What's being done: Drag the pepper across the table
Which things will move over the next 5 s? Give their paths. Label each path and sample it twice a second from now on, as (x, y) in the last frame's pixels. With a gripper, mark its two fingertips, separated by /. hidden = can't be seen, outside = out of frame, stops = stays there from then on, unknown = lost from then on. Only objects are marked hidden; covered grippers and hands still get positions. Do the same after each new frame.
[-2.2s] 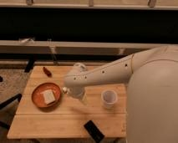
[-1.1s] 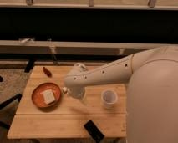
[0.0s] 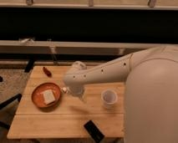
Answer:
robot's right gripper: (84, 103)/(66, 97) (78, 93)/(60, 90) (75, 84)/(56, 84) (69, 79)/(51, 80) (63, 75)/(46, 78) (61, 75)/(44, 78) (58, 75)/(42, 79) (56, 76)/(40, 80) (52, 78)/(45, 79) (49, 78)/(48, 79) (50, 79)/(49, 79)

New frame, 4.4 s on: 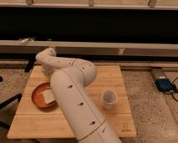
dark red pepper: hidden hidden hidden hidden (56, 76) (58, 78) (59, 79) (62, 82) (65, 84) (67, 86) (68, 89)
robot's right gripper: (49, 78)/(48, 79) (50, 79)/(49, 79) (51, 79)/(50, 79) (52, 79)/(51, 79) (56, 80)/(55, 80) (59, 81)/(58, 81) (60, 83)/(59, 83) (63, 85)/(62, 86) (66, 87)/(65, 87) (71, 88)/(64, 90) (76, 88)/(60, 94)

